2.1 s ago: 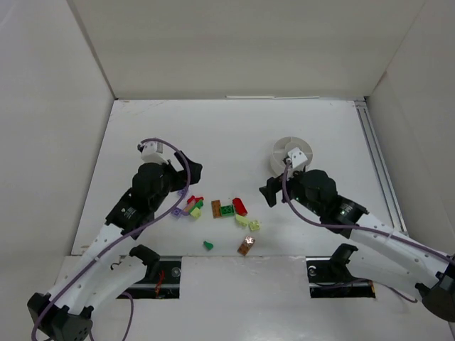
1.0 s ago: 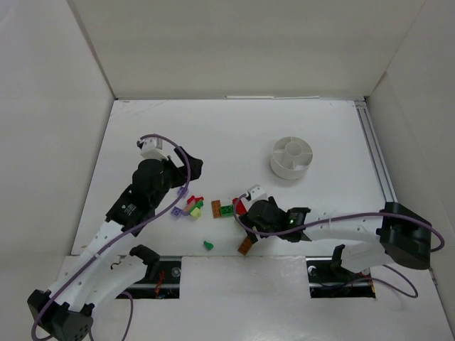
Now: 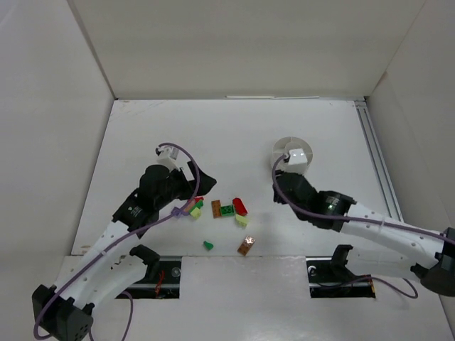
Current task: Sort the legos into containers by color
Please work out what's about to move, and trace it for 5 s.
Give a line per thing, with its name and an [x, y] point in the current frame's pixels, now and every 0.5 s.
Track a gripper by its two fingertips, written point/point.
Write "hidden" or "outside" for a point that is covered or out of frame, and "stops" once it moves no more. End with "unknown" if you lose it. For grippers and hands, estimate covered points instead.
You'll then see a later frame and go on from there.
robot's left gripper: [194, 184]/[215, 180] [208, 199]/[231, 199] [217, 203]/[241, 206] [220, 203]/[243, 207] [221, 202]/[245, 207] [227, 211]/[251, 218] [232, 215]/[252, 221] [241, 216]/[252, 219] [285, 166]/[297, 170] [302, 152]/[315, 153] [301, 154]/[312, 151]
robot's right gripper: [274, 185]/[284, 183] [304, 159]/[313, 158] [300, 155]/[308, 152] [299, 156]/[307, 153] [297, 159]/[309, 155] [300, 154]/[326, 149] [306, 164]/[332, 161] [308, 166]/[334, 165] [348, 160]/[376, 172] [366, 170]/[394, 186] [367, 173]/[396, 189]

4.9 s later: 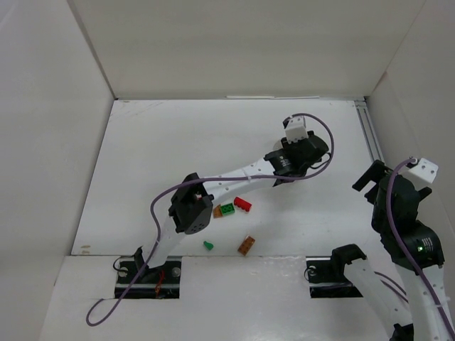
small lime brick: hidden hidden hidden hidden [196, 212] [196, 212] [196, 212] hidden hidden [212, 210] [224, 213]
flat green piece: hidden hidden hidden hidden hidden [196, 207] [196, 207] hidden hidden [210, 206] [222, 207]
purple and pink piece: hidden hidden hidden hidden [188, 208] [188, 208] [188, 208] [187, 207] [188, 208] [202, 208] [214, 210]
robot's left gripper: [301, 153]/[313, 150] [296, 160]/[308, 156] [293, 160]/[310, 153] [278, 161]/[305, 155] [193, 177]/[219, 164] [169, 199]/[192, 183] [167, 196]/[189, 180] [168, 197]/[190, 181] [168, 197]/[190, 181] [177, 197]/[201, 185] [201, 196]/[221, 195]
robot's right gripper: [367, 173]/[396, 189] [370, 174]/[399, 190] [370, 174]/[399, 190] [361, 172]/[392, 184] [299, 175]/[324, 165] [230, 211]/[247, 192] [196, 223]/[211, 207] [190, 220]/[202, 209] [192, 217]/[199, 211] [208, 217]/[213, 209] [220, 219]/[224, 209]

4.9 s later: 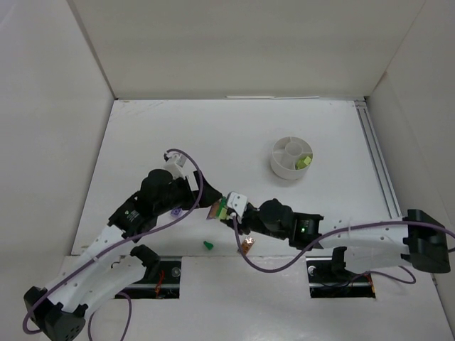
small lime brick: [224, 213] [229, 211] [229, 210] [238, 205] [265, 189] hidden hidden hidden hidden hidden hidden
flat green piece: [221, 207] [225, 202] [226, 201] [223, 197] [213, 187] [211, 181] [210, 180] [209, 180] [209, 180] [210, 181] [217, 184]
purple and pink piece: [213, 210] [218, 204] [219, 203] [216, 198] [208, 189] hidden hidden hidden hidden hidden hidden
robot's left gripper: [200, 196]/[221, 194] [214, 202]/[229, 207] [222, 204]/[226, 206] [217, 200]/[221, 201] [209, 192]/[215, 192] [206, 186]/[213, 185] [205, 185]/[212, 184] [204, 185]/[211, 184] [204, 186]/[211, 185] [204, 186]/[211, 185] [214, 187]/[220, 187]
robot's right gripper: [220, 219]/[223, 209] [224, 216]/[227, 205] [224, 215]/[228, 205] [237, 209]/[242, 200] [265, 188]/[273, 182] [300, 163]/[309, 159] [298, 161]/[306, 157] [297, 162]/[306, 159] [296, 164]/[311, 159] [300, 160]/[310, 156] [289, 159]/[301, 153]

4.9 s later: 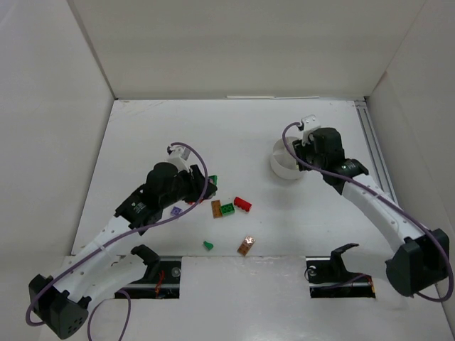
flat green piece: [213, 182] [237, 195] [240, 197] [241, 198] [241, 195] [241, 193] [264, 193] [285, 164] hidden hidden hidden
purple and pink piece: hidden [230, 196] [233, 199] [234, 199] [234, 197] [234, 195] [229, 185] [217, 170] hidden hidden hidden
robot's left gripper: [208, 187]/[215, 187] [232, 197]/[235, 201] [236, 200]/[237, 205] [237, 200]/[238, 205] [237, 196]/[239, 202] [236, 196]/[238, 201] [231, 184]/[235, 189] [213, 172]/[220, 171] [212, 172]/[219, 172] [213, 172]/[219, 172] [221, 169]/[228, 170]
robot's right gripper: [296, 158]/[306, 154] [260, 182]/[267, 167] [247, 200]/[247, 180] [239, 199]/[239, 183] [238, 198]/[237, 185] [238, 197]/[238, 190] [264, 189]/[267, 183] [287, 157]/[296, 156] [289, 154]/[298, 156] [283, 154]/[294, 156] [285, 153]/[300, 156]

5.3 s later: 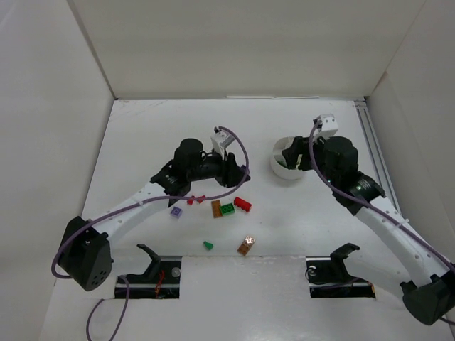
purple and pink piece: [244, 171] [254, 187] [261, 188] hidden hidden hidden [264, 173] [289, 148] hidden hidden hidden
robot's left gripper: [245, 172]/[249, 176] [255, 186]/[257, 195] [257, 187]/[261, 194] [256, 185]/[260, 193] [255, 183]/[260, 191] [252, 181]/[257, 189] [241, 172]/[260, 195] [203, 167]/[225, 167] [204, 177]/[220, 172] [200, 174]/[217, 169] [191, 183]/[210, 173]
robot's right gripper: [282, 151]/[299, 148] [257, 176]/[265, 166] [262, 182]/[271, 175] [258, 189]/[267, 184] [255, 186]/[261, 184] [253, 184]/[253, 183] [268, 167]/[270, 167] [299, 137]/[302, 137] [287, 136]/[290, 136] [282, 138]/[285, 138] [280, 145]/[286, 144]

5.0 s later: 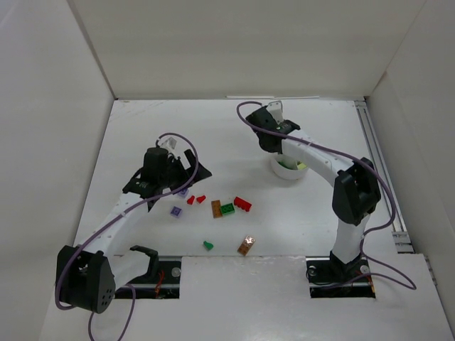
robot's left gripper: [191, 183]/[210, 173] [179, 191]/[198, 177] [166, 222]/[180, 200] [169, 223]/[178, 208] [169, 220]/[176, 208] [169, 217]/[177, 202] [172, 214]/[177, 204] [184, 200]/[189, 193] [257, 144]/[264, 145] [281, 138]/[287, 141] [278, 142]/[290, 147]
robot's right gripper: [280, 145]/[286, 144] [268, 150]/[283, 146] [267, 170]/[286, 162] [277, 181]/[297, 173] [283, 180]/[303, 174] [282, 183]/[302, 176] [281, 184]/[302, 177] [290, 177]/[312, 172] [315, 167]/[343, 169] [318, 166]/[346, 169] [319, 167]/[348, 170]

